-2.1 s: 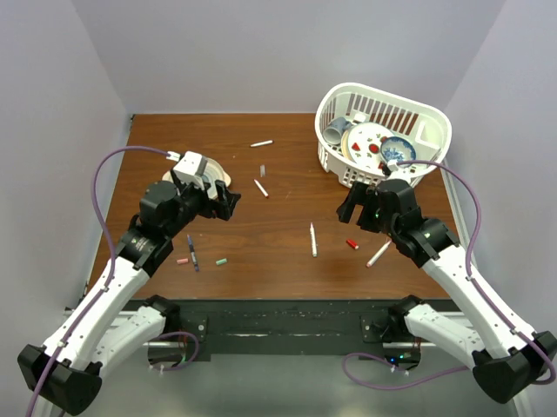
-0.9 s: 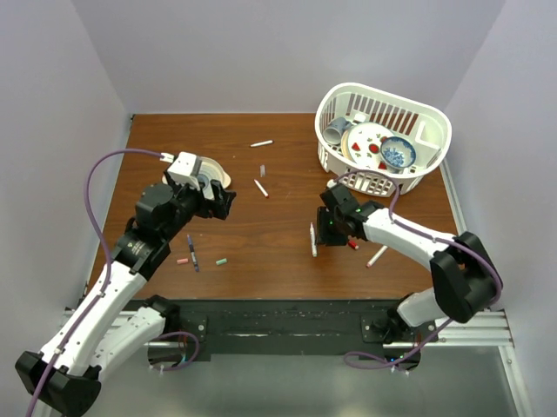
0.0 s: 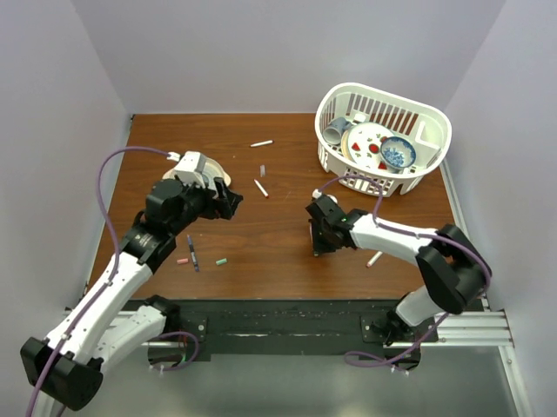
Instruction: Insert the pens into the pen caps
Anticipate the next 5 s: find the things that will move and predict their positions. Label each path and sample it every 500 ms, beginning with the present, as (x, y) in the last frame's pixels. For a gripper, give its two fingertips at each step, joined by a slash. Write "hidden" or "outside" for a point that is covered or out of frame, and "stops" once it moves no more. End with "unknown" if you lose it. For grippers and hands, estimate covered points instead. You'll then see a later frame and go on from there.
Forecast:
white marker pen: (313, 240) (285, 236) (273, 244) (272, 243) (273, 243) (274, 245) (284, 242) (294, 240) (303, 239) (308, 236) (311, 233)
robot's left gripper: (216, 192)/(241, 196) (252, 221)/(267, 219) (264, 226)/(276, 225) (272, 229)/(277, 229) (277, 233)/(278, 233) (279, 233)/(280, 233) (246, 213)/(267, 207) (212, 204)/(236, 209) (216, 229)/(227, 248) (221, 244)/(227, 259) (219, 255)/(224, 267)
robot's right gripper: (315, 250)/(316, 250) (287, 250)/(288, 250) (277, 258)/(277, 258) (274, 257)/(275, 257) (267, 261)/(274, 260) (266, 260)/(267, 259) (276, 255)/(278, 255) (287, 254)/(289, 253) (297, 257)/(298, 256) (300, 249)/(302, 248) (302, 248)/(304, 247)

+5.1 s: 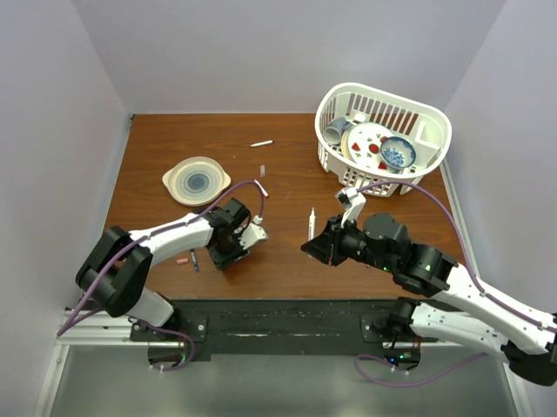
white marker pen: (312, 232) (312, 233) (302, 240) (285, 249) (278, 247) (275, 247) (276, 248) (278, 250) (277, 244) stops
green pen cap: hidden hidden hidden (271, 203) (267, 209) (269, 213) (271, 221) (270, 226) (272, 221) stops
robot's left gripper: (218, 256)/(224, 267) (221, 261)/(222, 262) (259, 219)/(259, 219) (269, 198)/(269, 198) (268, 207)/(268, 207) (272, 210)/(272, 210) (271, 222)/(272, 222) (273, 227)/(273, 228) (272, 234)/(271, 240) (270, 230)/(268, 243) (271, 203)/(276, 218)
robot's right gripper: (303, 246)/(305, 245) (304, 247)/(306, 246) (295, 254)/(296, 253) (279, 262)/(281, 261) (271, 263)/(272, 262) (269, 263)/(270, 262) (270, 264)/(271, 263) (274, 266)/(275, 264) (272, 259)/(273, 258) stops

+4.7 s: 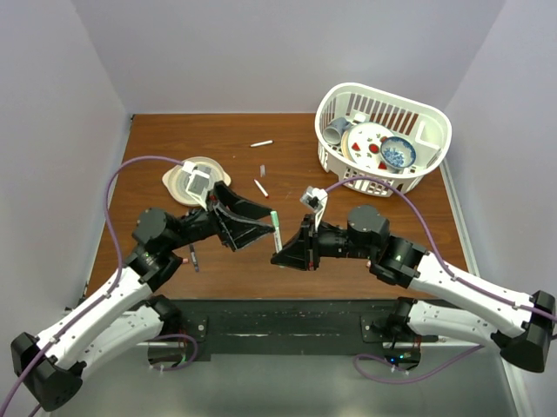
white marker pen: (278, 242) (274, 243) (271, 251) (266, 257) (260, 260) (260, 258) (259, 259) (256, 254) (255, 249) (254, 237) (257, 229)
green pen cap: (275, 219) (271, 221) (266, 228) (259, 235) (251, 239) (251, 237) (250, 237) (246, 234) (243, 229) (240, 217) (241, 211)
robot's left gripper: (271, 210)/(274, 225) (272, 207)/(278, 217) (276, 220)/(276, 220) (268, 231)/(267, 232) (258, 235)/(257, 236) (258, 231)/(258, 232) (258, 238)/(257, 238) (256, 229)/(255, 230) (252, 223)/(252, 224) (250, 214)/(249, 215) (252, 209)/(252, 209)
robot's right gripper: (271, 259)/(272, 257) (269, 261)/(270, 259) (267, 263)/(268, 262) (265, 274)/(265, 272) (259, 276)/(259, 274) (256, 273)/(256, 271) (257, 277)/(257, 275) (253, 270)/(253, 268) (253, 263)/(253, 261) (253, 251)/(253, 250) (256, 245)/(255, 244)

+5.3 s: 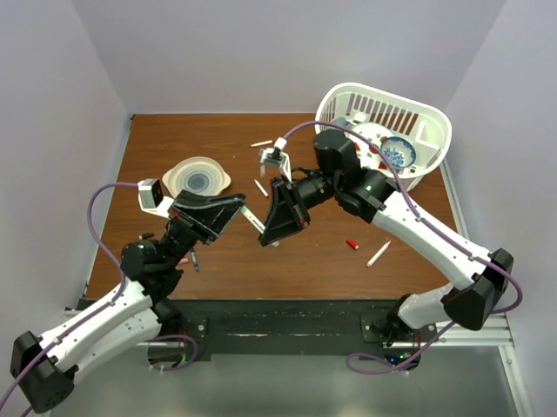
white marker pen: (259, 225) (267, 204) (283, 221) (289, 232) (294, 242) (298, 251) stops
green pen cap: (241, 208) (257, 185) (277, 201) (285, 213) (291, 225) (296, 235) (296, 235) hidden hidden hidden hidden
blue pen: (192, 253) (192, 253) (192, 253) (192, 253) (192, 253) (192, 253) (193, 252) (196, 248) (231, 229) (256, 225) (270, 224)
robot's left gripper: (253, 204)/(253, 205) (263, 171)/(264, 175) (238, 139)/(251, 142) (183, 199)/(209, 187) (173, 242)/(198, 228) (177, 249)/(199, 236) (181, 250)/(193, 243) (191, 241)/(191, 241) (235, 215)/(235, 215) (255, 212)/(255, 212) (246, 209)/(261, 208)
robot's right gripper: (258, 237)/(258, 236) (262, 212)/(262, 209) (279, 235)/(280, 233) (294, 251)/(297, 251) (298, 256)/(302, 256) (299, 256)/(304, 256) (292, 248)/(301, 247) (286, 242)/(297, 240) (260, 251)/(268, 246) (248, 248)/(253, 246) (267, 242)/(267, 242)

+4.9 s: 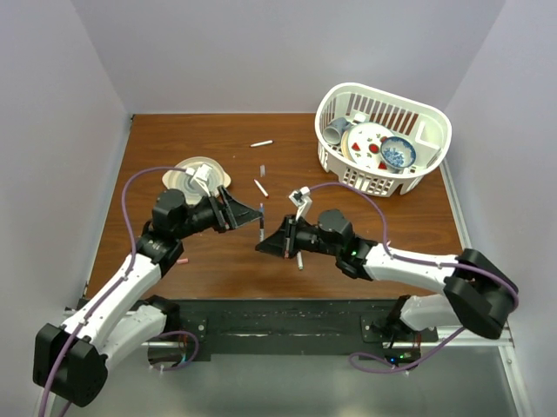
blue pen: (262, 226) (295, 219) (305, 217) (305, 216) (304, 213) (304, 217) (300, 229) (289, 237) (275, 244) (257, 250) (257, 247)
clear pen cap: (263, 170) (263, 170) (263, 170) (261, 171) (259, 172) (256, 187) (244, 217) (250, 210) (254, 206) (256, 207) (254, 214)
robot's left gripper: (250, 216)/(261, 213) (240, 171)/(257, 169) (251, 172)/(263, 172) (254, 167)/(265, 168) (261, 168)/(261, 168) (262, 172)/(262, 172) (235, 233)/(235, 233) (239, 227)/(239, 227) (255, 203)/(255, 203) (254, 203)/(254, 203) (252, 210)/(252, 210)
robot's right gripper: (257, 247)/(257, 246) (292, 235)/(292, 235) (298, 237)/(299, 237) (299, 234)/(300, 234) (299, 231)/(299, 231) (297, 234)/(298, 233) (298, 246)/(298, 246) (292, 251)/(293, 251) (265, 267)/(266, 267) (254, 271)/(254, 271) (253, 269)/(253, 269)

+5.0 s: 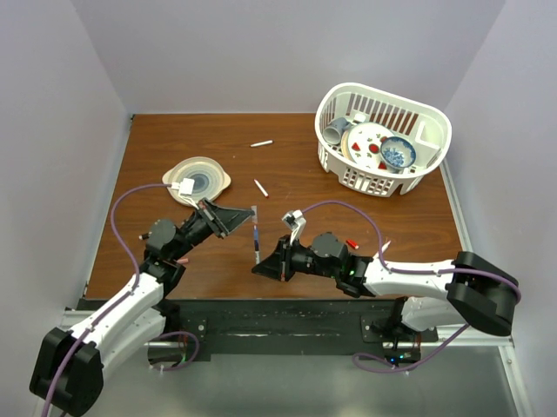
blue pen: (257, 247) (257, 246) (253, 244) (254, 238) (256, 234) (255, 236) (256, 242) (257, 242) (258, 239) (262, 233) (283, 246)
clear pen cap: (254, 215) (255, 218) (252, 223) (252, 217) (254, 212) (253, 215) (251, 222) (251, 222) (253, 219) (256, 213) (275, 223)
robot's left gripper: (252, 210)/(252, 210) (252, 214)/(252, 214) (249, 220)/(249, 220) (249, 224)/(251, 225) (248, 208)/(256, 213) (252, 198)/(259, 202) (254, 213)/(255, 214) (250, 214)/(251, 214) (256, 212)/(257, 212) (259, 208)/(259, 208) (277, 213)/(279, 213)
robot's right gripper: (253, 269)/(253, 269) (253, 269)/(253, 269) (251, 266)/(251, 266) (252, 261)/(252, 261) (252, 257)/(252, 256) (252, 258)/(252, 258) (257, 264)/(257, 264) (261, 258)/(262, 258) (260, 255)/(261, 254) (267, 247)/(267, 247) (281, 234)/(286, 230)

